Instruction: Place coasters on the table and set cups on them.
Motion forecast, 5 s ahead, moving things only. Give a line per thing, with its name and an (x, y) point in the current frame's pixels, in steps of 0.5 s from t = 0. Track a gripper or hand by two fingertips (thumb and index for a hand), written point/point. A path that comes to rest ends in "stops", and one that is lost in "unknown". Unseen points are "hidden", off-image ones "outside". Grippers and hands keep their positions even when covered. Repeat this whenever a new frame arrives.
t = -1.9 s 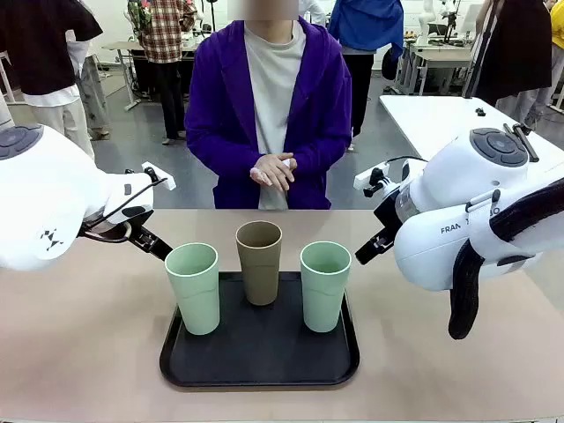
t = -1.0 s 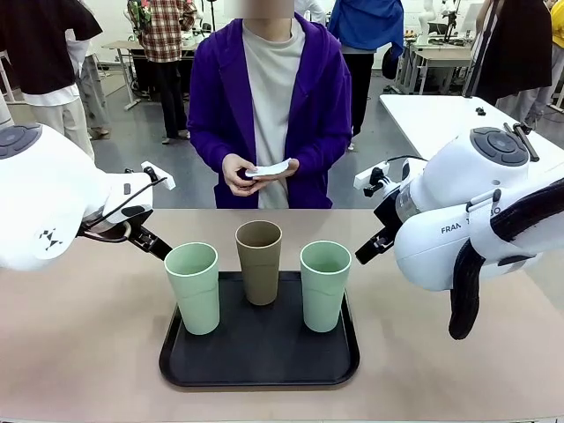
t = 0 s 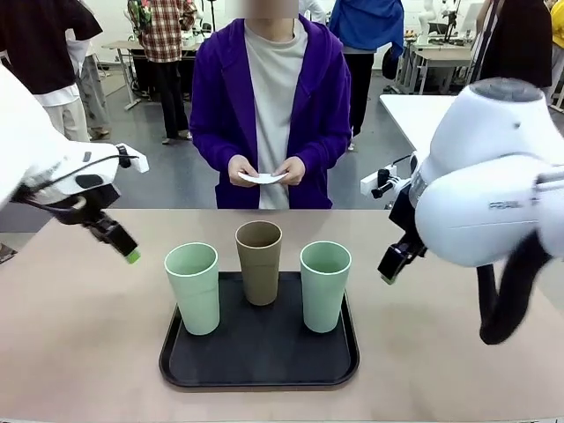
white scalloped coaster: (270, 179) (270, 179) (269, 179) (267, 180) (268, 179) (268, 180) (306, 189) (379, 218) (431, 244) stops
hand on the left: (258, 176)/(255, 184) (257, 175)/(256, 184) (255, 176)/(253, 185) (252, 177)/(251, 185) (253, 176)/(252, 185) (253, 178)/(251, 186) (250, 177)/(253, 184) (248, 177)/(254, 183) (249, 178)/(255, 185) (251, 179)/(256, 186) (243, 182)/(248, 187)
hand on the right: (274, 174)/(272, 182) (274, 174)/(272, 182) (276, 176)/(273, 183) (278, 176)/(274, 183) (279, 176)/(275, 183) (279, 176)/(276, 184) (318, 186)/(316, 192) (383, 211)/(375, 214) (395, 218)/(382, 221) (312, 180)/(305, 195) (265, 178)/(265, 187)
robot's left gripper: (135, 260)/(108, 239) (86, 276)/(59, 249) (91, 249)/(71, 242) outside/(19, 238) (2, 197)/(19, 239) (4, 197)/(11, 240) (7, 201)/(12, 243) stops
robot's right gripper: (417, 255)/(387, 279) (450, 261)/(413, 295) (440, 238)/(406, 248) (498, 246)/(498, 214) (520, 273)/(534, 230) (535, 276)/(549, 233) stops

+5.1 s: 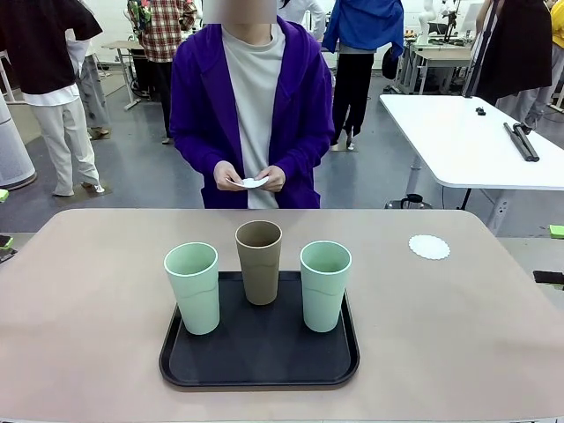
white scalloped coaster: (245, 183) (244, 183) (248, 184) (254, 184) (259, 183) stops
white scalloped coaster: (254, 182) (253, 182) (258, 183) (265, 183) stops
hand on the left: (241, 182)/(246, 188) (240, 182)/(245, 188) (245, 182)/(248, 188) (252, 182)/(254, 189) (256, 181)/(259, 187) stops
hand on the right: (256, 178)/(256, 186) (254, 178)/(256, 186) (258, 178)/(261, 187) (265, 179)/(268, 188) stops
robot's right gripper: (535, 276)/(548, 234) (542, 254)/(549, 216) (538, 215)/(533, 204) (414, 231)/(394, 261) (407, 238)/(386, 266) (398, 233)/(388, 265) (394, 228)/(412, 257) (382, 238)/(398, 263) (380, 248)/(390, 273) (380, 247)/(390, 273) (368, 265)/(382, 294)

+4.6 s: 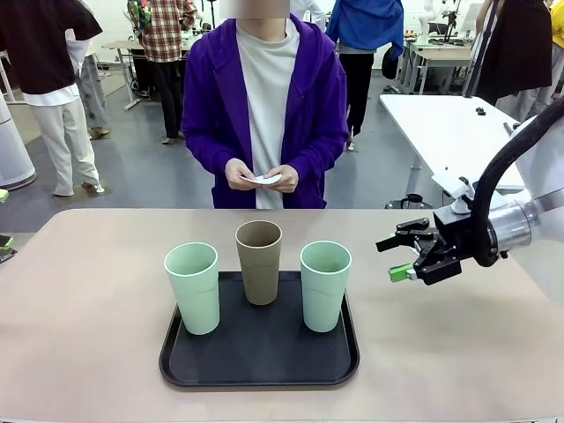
light green cup: (323, 286) (323, 286) (323, 286) (323, 285) (321, 285) (320, 285) (318, 285) (316, 286) (316, 285) (320, 273) (339, 229)
robot's right gripper: (377, 250)/(389, 276) (364, 268)/(378, 297) (344, 274)/(357, 301) (338, 274)/(353, 301) (332, 277)/(347, 304) (325, 282)/(340, 309) (320, 286)/(335, 313) (312, 287)/(326, 314) (301, 298)/(308, 312) (303, 285)/(313, 308) (328, 231)/(337, 254)

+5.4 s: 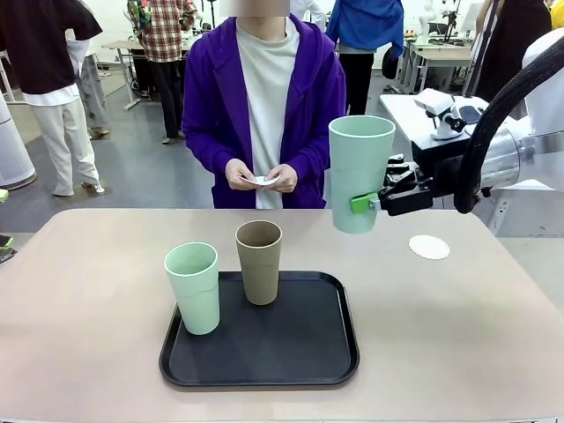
light green cup: (359, 173) (367, 160) (424, 111) (446, 98) (456, 97) (464, 100) (466, 101) (462, 122) (454, 165) (444, 187) (449, 204)
robot's right gripper: (344, 188)/(350, 207) (345, 186)/(350, 205) (417, 122)/(411, 129) (439, 108)/(428, 114) (451, 112)/(440, 117) (460, 114)/(448, 119) (460, 114)/(448, 120) (456, 131)/(447, 137) (447, 173)/(443, 182) (434, 197)/(435, 209) (438, 212)/(442, 223)

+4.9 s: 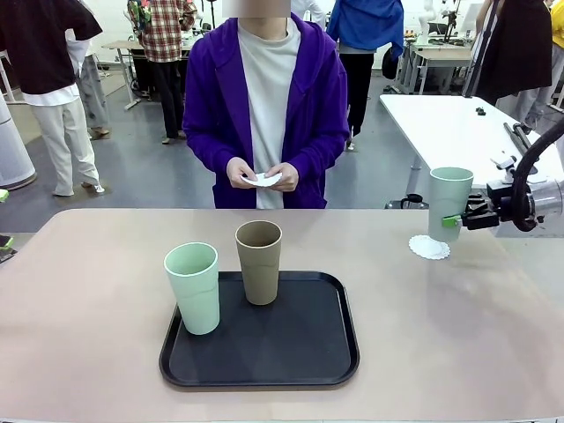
light green cup: (449, 204) (449, 204) (447, 209) (444, 213) (438, 216) stops
robot's right gripper: (437, 212)/(442, 223) (437, 212)/(441, 224) (431, 218)/(439, 231) (430, 219)/(438, 233) (424, 222)/(432, 235) (425, 222)/(433, 236) (425, 223)/(434, 238) (426, 224)/(435, 239) (430, 229)/(438, 245) (439, 227)/(446, 244) (465, 223)/(465, 239)

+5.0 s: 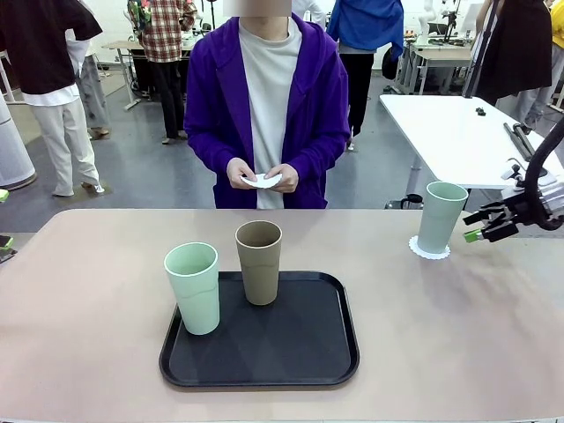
white scalloped coaster: (257, 182) (257, 182) (257, 182) (257, 182) (257, 181) (256, 181) (256, 181) (256, 181) (256, 181) (246, 181) (199, 185)
hand on the left: (256, 181)/(256, 187) (256, 180)/(256, 186) (256, 179)/(256, 186) (256, 179)/(256, 186) (256, 179)/(255, 186) (255, 179)/(255, 186) (254, 179)/(254, 186) (254, 180)/(254, 186) (253, 180)/(253, 186) (241, 180)/(244, 187) (194, 182)/(198, 189)
robot's right gripper: (465, 223)/(465, 239) (493, 225)/(482, 237) (519, 202)/(490, 213) (518, 190)/(480, 202) (523, 190)/(486, 201) (523, 190)/(485, 201) (556, 223)/(523, 217) (556, 214)/(561, 181) outside outside outside

